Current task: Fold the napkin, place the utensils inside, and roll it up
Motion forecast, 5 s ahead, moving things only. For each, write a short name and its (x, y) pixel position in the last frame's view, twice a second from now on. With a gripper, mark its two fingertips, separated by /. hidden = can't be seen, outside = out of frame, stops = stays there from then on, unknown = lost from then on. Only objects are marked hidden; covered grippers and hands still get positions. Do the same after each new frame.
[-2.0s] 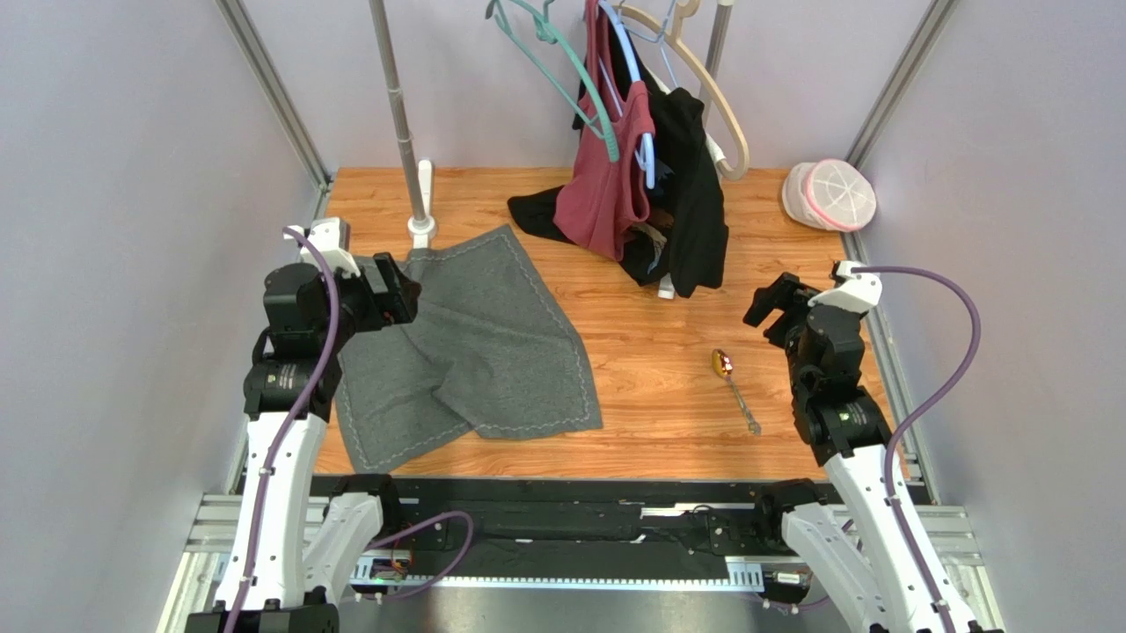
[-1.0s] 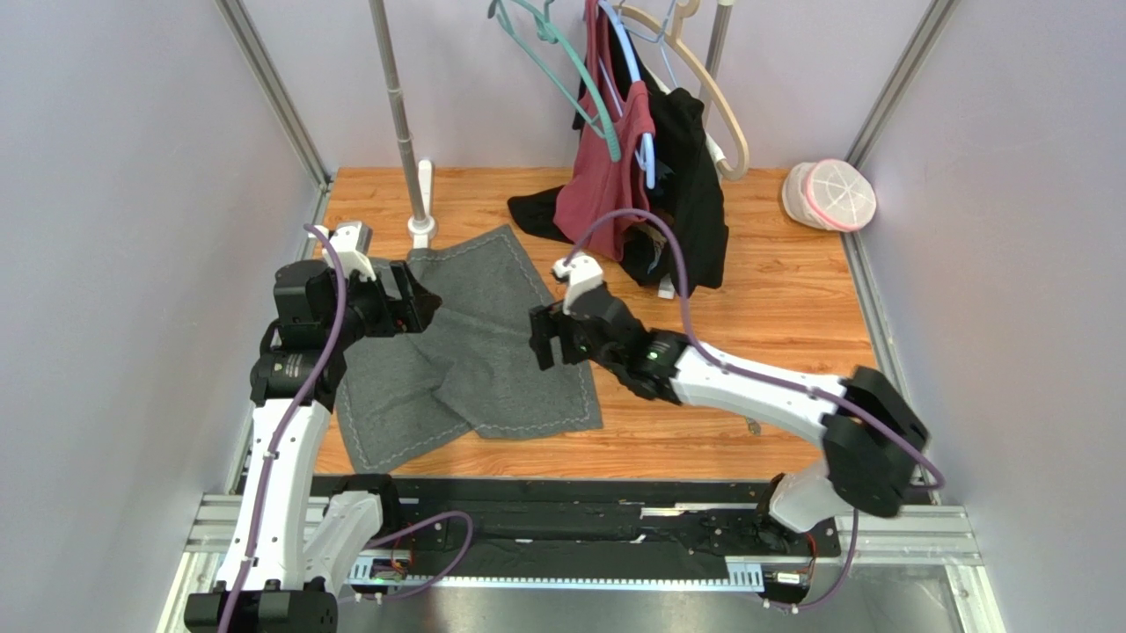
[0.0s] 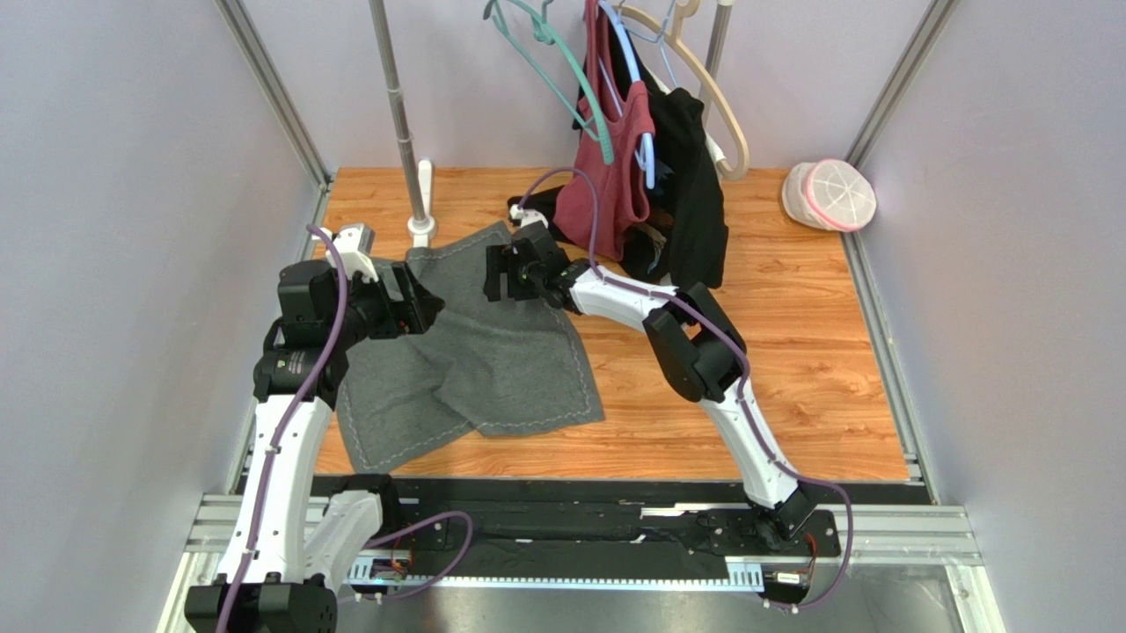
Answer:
grey cloth napkin: (459, 346) (458, 341) (457, 341) (457, 341) (457, 341) (457, 341) (463, 341) (479, 339) (488, 339) (495, 339) (512, 340)
robot's left gripper: (401, 304)/(442, 301) (417, 337)/(453, 328) (451, 345)/(486, 343) (546, 364)/(573, 373) (570, 346)/(596, 355) (391, 316)/(434, 295) (393, 342)/(434, 319) (401, 344)/(442, 323) (437, 370)/(476, 355) (501, 395)/(539, 389) (560, 397)/(597, 395)
robot's right gripper: (491, 288)/(527, 285) (500, 262)/(534, 265) (507, 286)/(542, 283) (626, 321)/(665, 326) (678, 318)/(717, 328) (545, 379)/(579, 364) (521, 378)/(555, 368) (564, 332)/(599, 334) (582, 324)/(618, 324) (597, 345)/(635, 346) (609, 339)/(649, 341)

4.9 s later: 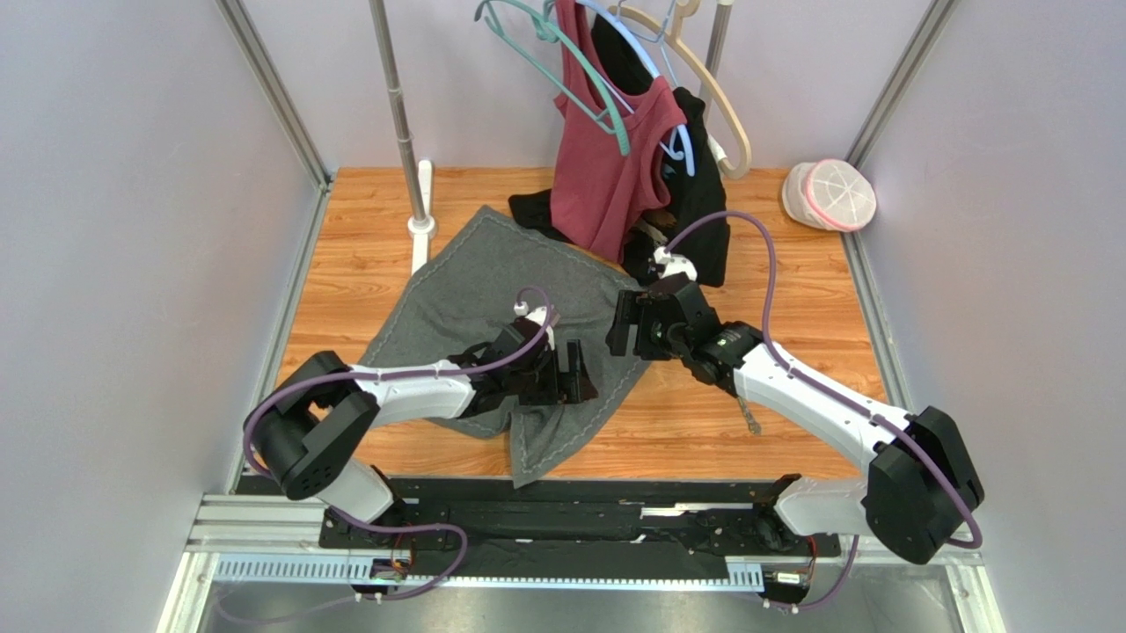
robot's left gripper: (560, 397)/(597, 395) (541, 385)/(582, 386) (500, 399)/(539, 401) (503, 399)/(534, 407) (549, 409)/(573, 427) (593, 429)/(611, 451) (603, 451)/(615, 468) (599, 460)/(611, 475) (603, 461)/(616, 478) (617, 459)/(622, 466) (606, 463)/(618, 479)
robot's right gripper: (609, 340)/(649, 341) (623, 357)/(663, 358) (594, 409)/(625, 403) (611, 405)/(624, 403) (628, 377)/(632, 377) (612, 362)/(626, 361) (625, 341)/(658, 343) (651, 339)/(686, 344) (658, 336)/(693, 342) stops

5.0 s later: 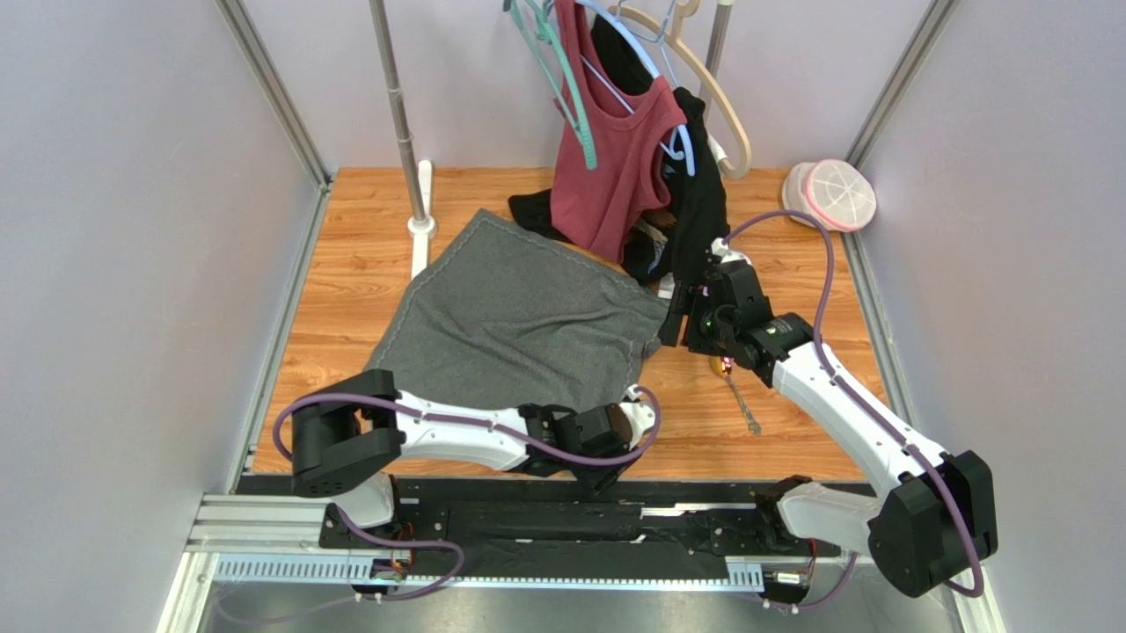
grey cloth napkin: (510, 341) (510, 341) (510, 341) (510, 341) (510, 343) (510, 348) (512, 354) (510, 349) (503, 341) (499, 325) (501, 315)
robot's left gripper: (602, 465)/(615, 482) (597, 468)/(613, 491) (602, 462)/(614, 478) (596, 471)/(596, 471) (576, 473)/(576, 473) (566, 491)/(566, 491) (557, 499)/(557, 499) (553, 421)/(553, 421) (521, 345)/(521, 345) (505, 270)/(505, 270) (488, 226)/(488, 226)

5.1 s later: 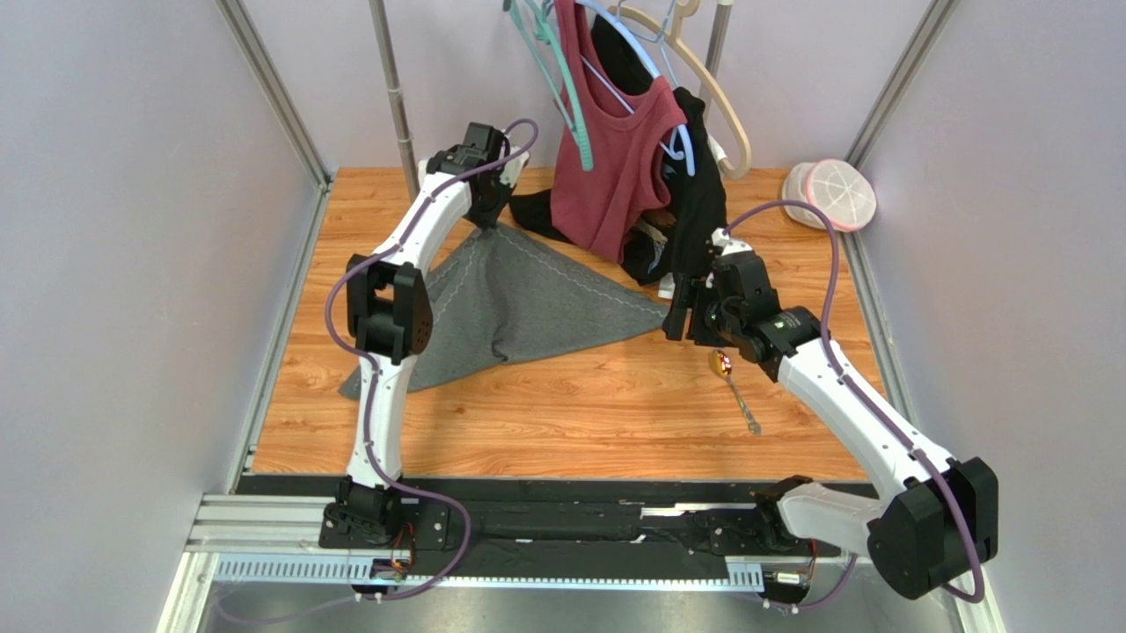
grey cloth napkin: (501, 313) (501, 311) (501, 311) (501, 311) (501, 311) (501, 311) (501, 311) (514, 315) (540, 324) stops
robot's left gripper: (486, 226)/(486, 226) (488, 223)/(488, 223) (473, 201)/(502, 221) (446, 173)/(493, 186) (424, 307)/(471, 303) (399, 344)/(443, 328) (395, 347)/(439, 329) (378, 368)/(419, 342) (366, 406)/(395, 372) (384, 408)/(401, 381) (382, 397)/(393, 375)
robot's right gripper: (666, 326)/(702, 330) (657, 325)/(692, 329) (651, 322)/(685, 326) (653, 300)/(682, 311) (650, 300)/(672, 313) (654, 311)/(676, 324) (665, 314)/(670, 317) (679, 336)/(679, 336) (708, 352)/(708, 352) stops

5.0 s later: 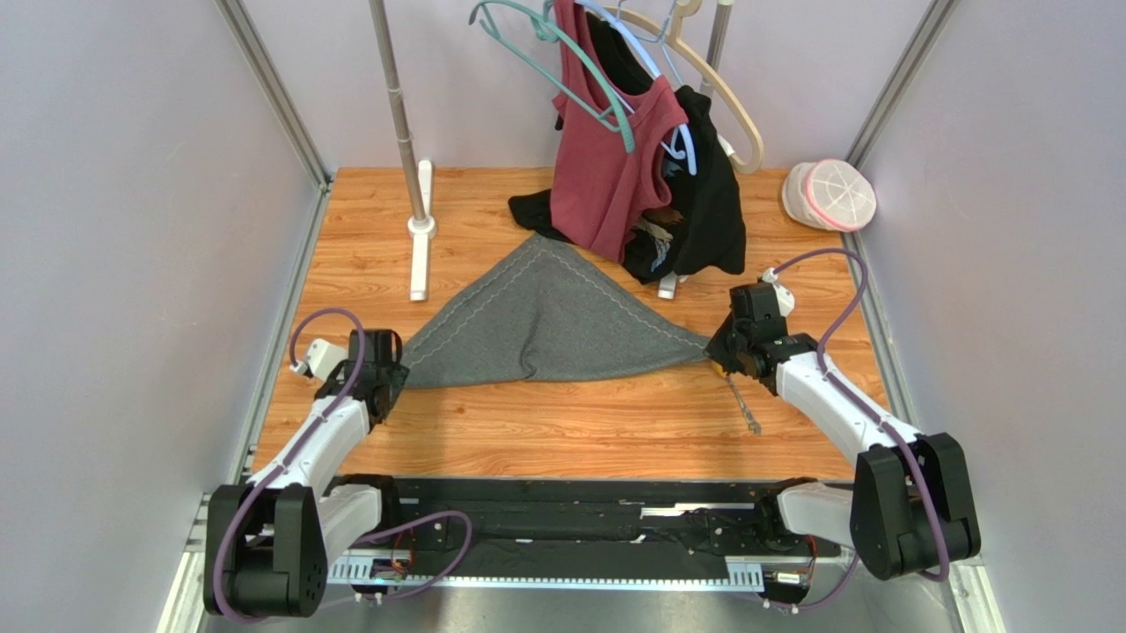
robot's left gripper: (382, 397)/(393, 375) (386, 375)/(386, 375) (372, 373)/(372, 373) (355, 391)/(360, 380) (324, 371)/(347, 332) (367, 285)/(407, 270) (364, 303)/(407, 292) (370, 303)/(412, 292) stops
robot's right gripper: (710, 351)/(710, 351) (712, 348)/(712, 348) (716, 351)/(716, 351) (714, 365)/(716, 366) (661, 341)/(692, 348) (531, 288)/(552, 286) (522, 267)/(538, 268) (539, 255)/(554, 258) (536, 255)/(549, 258) stops

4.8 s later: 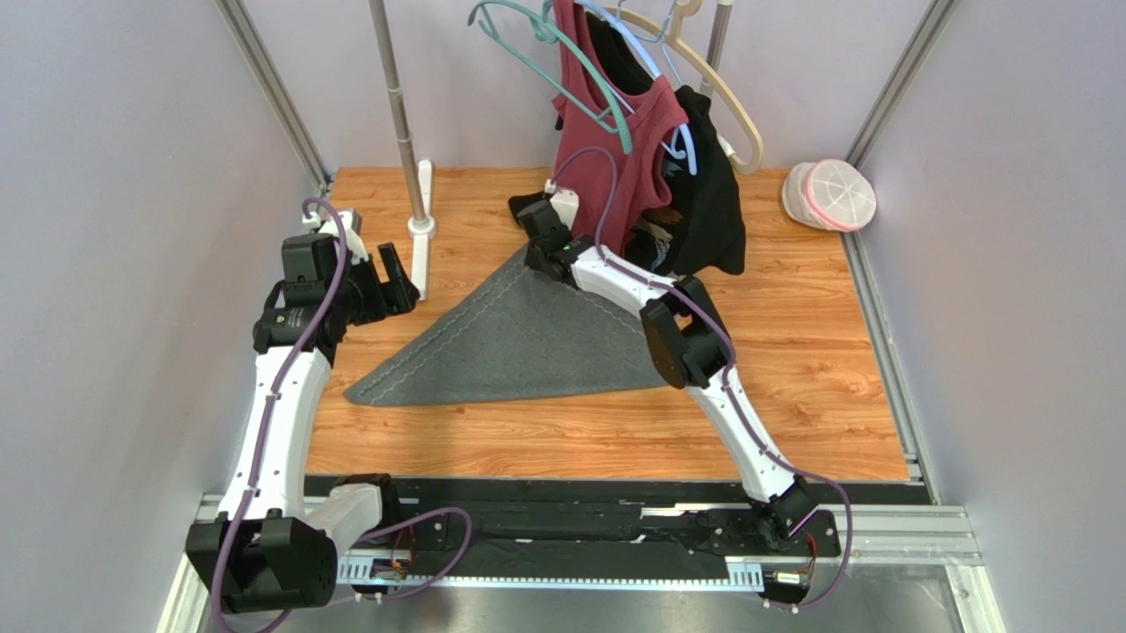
robot's right gripper: (540, 256)/(540, 256) (542, 247)/(542, 247) (541, 230)/(541, 230) (554, 234)/(554, 234) (558, 234)/(558, 234) (555, 229)/(560, 232) (538, 255)/(571, 261) (634, 292)/(672, 297) (671, 338)/(707, 348) (677, 353)/(712, 364) (713, 348)/(749, 364)

